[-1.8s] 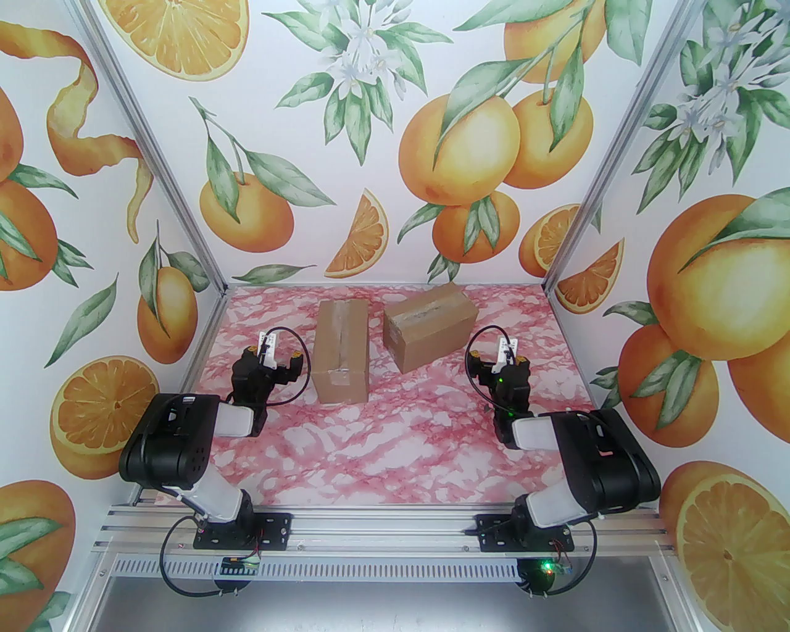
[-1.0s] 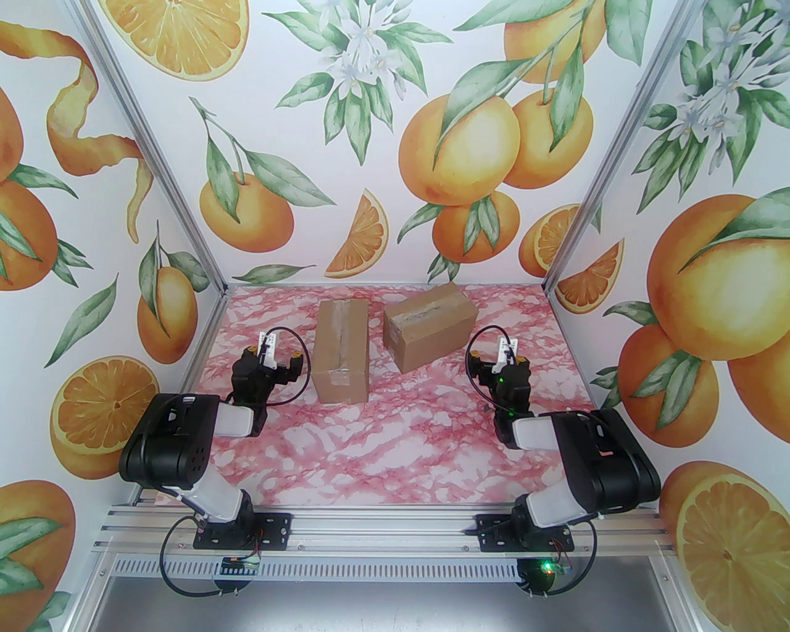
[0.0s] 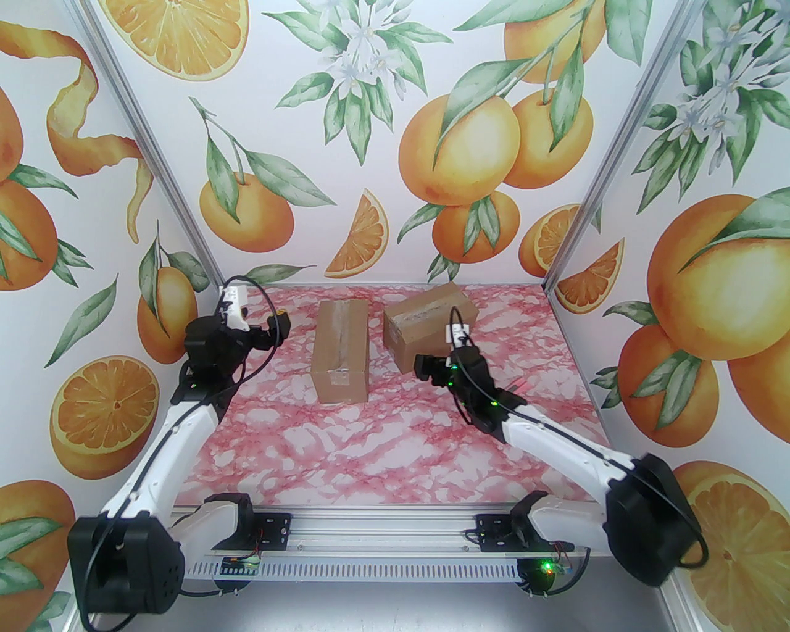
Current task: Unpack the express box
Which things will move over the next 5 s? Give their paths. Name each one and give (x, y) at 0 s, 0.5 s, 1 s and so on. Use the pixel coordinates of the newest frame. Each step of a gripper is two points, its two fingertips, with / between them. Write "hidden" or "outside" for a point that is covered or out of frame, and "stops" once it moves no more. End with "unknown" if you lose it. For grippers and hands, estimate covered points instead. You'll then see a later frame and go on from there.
taped cardboard box: (430, 327) (432, 323) (437, 319) (443, 316) stops
left gripper: (233, 309)/(283, 310) (273, 310)/(309, 316) (303, 307)/(331, 315) (323, 295)/(348, 302) (398, 297)/(421, 315) (452, 326)/(476, 354) (449, 317)/(472, 343) (448, 328)/(472, 355) (454, 339)/(476, 368) (450, 347)/(472, 374) (446, 352)/(467, 378)
right gripper: (420, 359)/(464, 362) (410, 354)/(450, 357) (415, 349)/(453, 354) (448, 360)/(486, 368) (510, 378)/(542, 394) (520, 375)/(547, 403) (495, 370)/(522, 402) (509, 360)/(537, 394) (502, 374)/(527, 402) (500, 378)/(521, 402) (498, 381)/(516, 402)

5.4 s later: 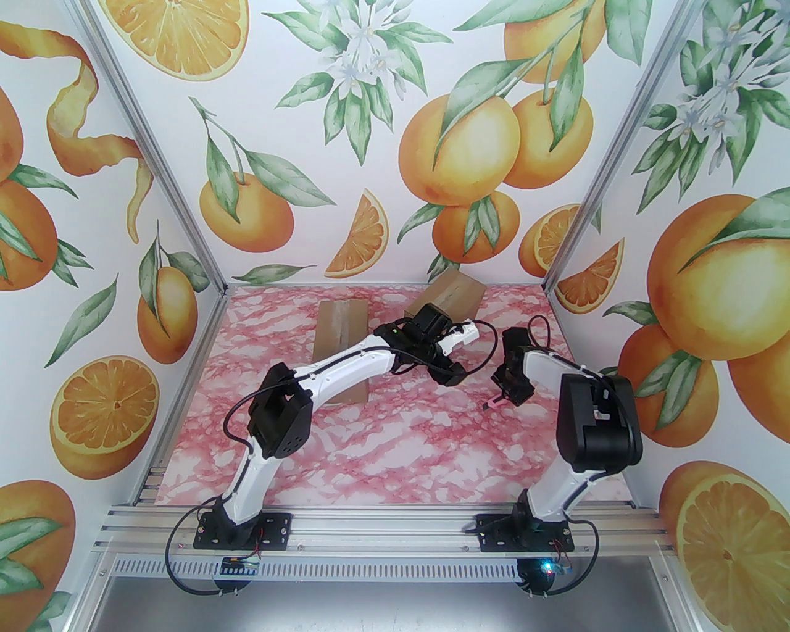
pink utility knife: (505, 394) (501, 394) (494, 389) (488, 367) (485, 349) (484, 338) (481, 333) (482, 331) (484, 324) stops
left gripper: (442, 349)/(464, 376) (442, 343)/(463, 371) (445, 340)/(464, 368) (451, 339)/(466, 366) (455, 338)/(470, 364) (458, 336)/(474, 360) (457, 333)/(473, 356) (457, 328)/(472, 352) (461, 325)/(470, 346) stops
right gripper: (497, 383)/(513, 400) (498, 388)/(507, 396) (493, 383)/(499, 388) (486, 361)/(493, 366) (482, 344)/(490, 349) (480, 336)/(488, 341) (477, 331)/(485, 336) (477, 328)/(485, 333) (476, 324)/(483, 328) stops

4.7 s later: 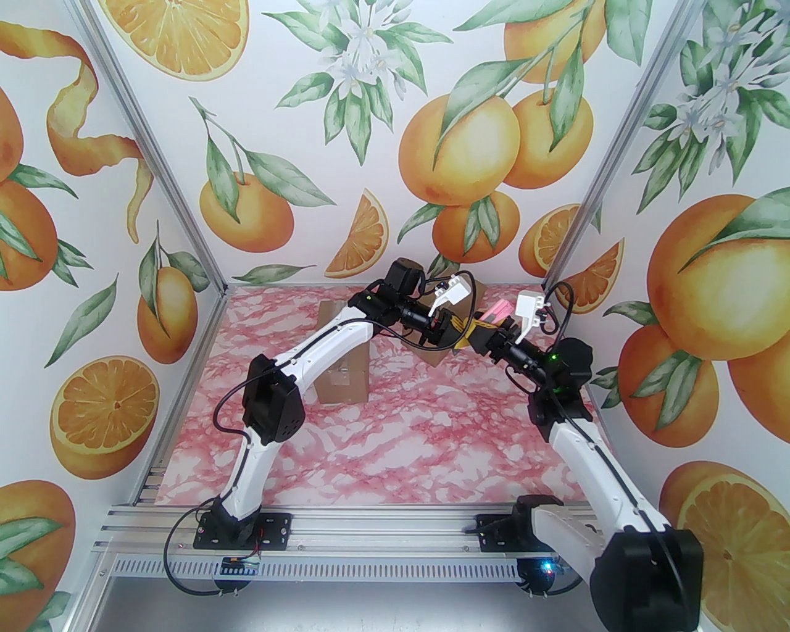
taped cardboard box with label: (341, 351) (341, 351) (341, 351) (341, 351) (341, 351) (343, 355) (348, 361) (354, 367) stops
pink utility knife: (486, 320) (485, 321) (484, 320) (459, 310) (433, 300) (416, 297) (405, 294) (388, 286) (352, 285) (329, 293) (333, 297)
left gripper: (464, 325)/(468, 342) (464, 326)/(470, 344) (463, 325)/(469, 343) (408, 312)/(417, 324) (352, 299)/(364, 304) (336, 322)/(343, 326) (335, 349)/(339, 352) (328, 340)/(331, 344) (312, 316)/(316, 320) (321, 325)/(325, 329) (324, 330)/(327, 333)
right gripper: (473, 321)/(480, 325) (473, 318)/(480, 322) (473, 317)/(480, 321) (448, 304)/(456, 308) (423, 291)/(432, 295) (407, 287)/(415, 290) (396, 283)/(405, 286) (379, 277)/(388, 280) (343, 279)/(351, 281) (323, 286)/(330, 287) (326, 290)/(334, 291)

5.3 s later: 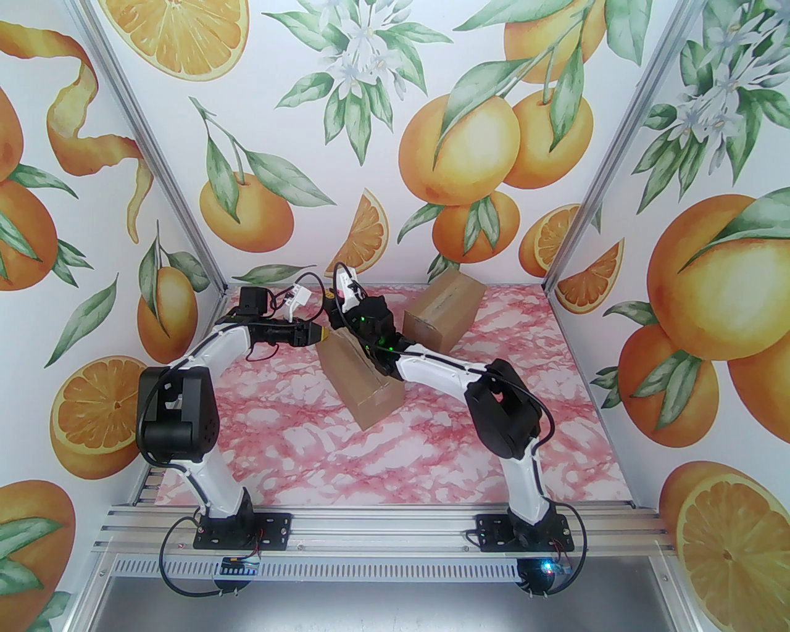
left gripper: (326, 332)/(328, 336) (327, 333)/(330, 336) (327, 333)/(330, 336) (328, 333)/(331, 336) (330, 333)/(333, 337) (332, 333)/(335, 337) (333, 333)/(336, 337) (334, 335)/(337, 338) (342, 345)/(345, 349) (350, 356)/(352, 360) (352, 346)/(354, 350)
right gripper: (328, 293)/(336, 294) (332, 294)/(339, 295) (332, 297)/(339, 298) (332, 302)/(339, 303) (335, 306)/(343, 308) (340, 313)/(347, 315) (342, 320)/(349, 321) (358, 307)/(365, 309) (370, 314)/(377, 315) (382, 321)/(389, 321) (383, 323)/(391, 323)

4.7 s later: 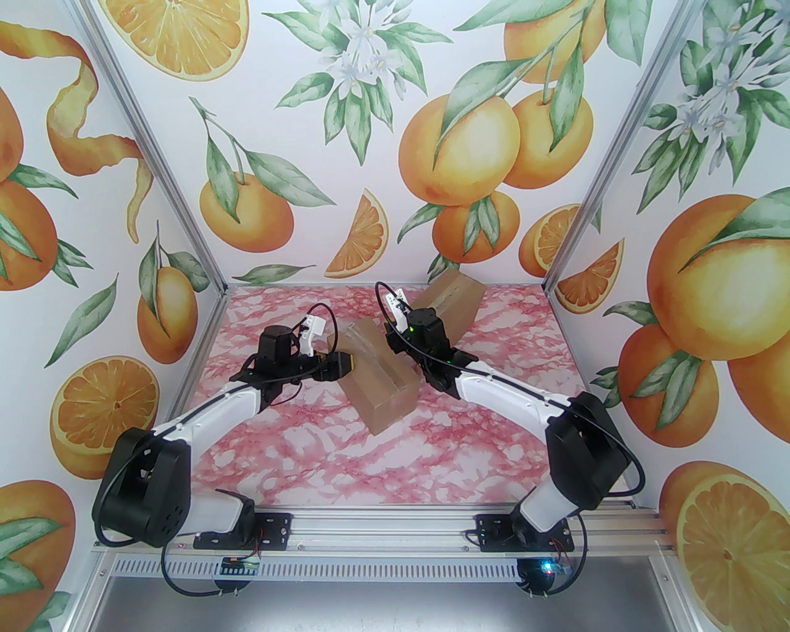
left gripper: (353, 360)/(355, 364) (351, 337)/(353, 340) (327, 350)/(344, 364) (323, 366)/(350, 395) (326, 369)/(357, 404) stops
right gripper: (386, 323)/(394, 323) (381, 323)/(389, 323) (382, 304)/(390, 304) (362, 299)/(369, 299) (349, 295)/(356, 295) (346, 291)/(354, 291) (346, 293)/(353, 293) (346, 294)/(353, 294) (346, 295)/(354, 295) stops

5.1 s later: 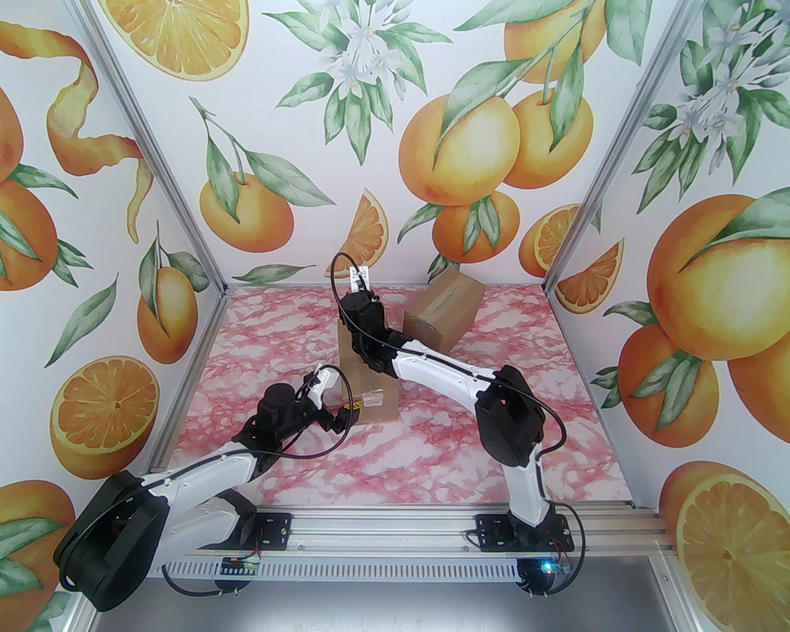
taped cardboard box with label: (369, 369) (371, 368) (372, 364) (373, 359) (374, 354) (376, 352) (378, 350) (380, 348) (384, 349) stops
left gripper: (328, 375)/(362, 404) (327, 377)/(364, 403) (323, 378)/(362, 400) (318, 378)/(359, 398) (314, 378)/(357, 395) (323, 367)/(361, 391) (332, 357)/(366, 387) (342, 347)/(370, 383) (345, 348)/(374, 381) (348, 351)/(376, 382) (347, 358)/(375, 386)
right gripper: (348, 301)/(355, 301) (352, 304)/(360, 304) (354, 306)/(361, 306) (355, 308)/(363, 308) (357, 310)/(364, 310) (361, 299)/(368, 299) (365, 288)/(372, 288) (369, 278)/(376, 278) stops

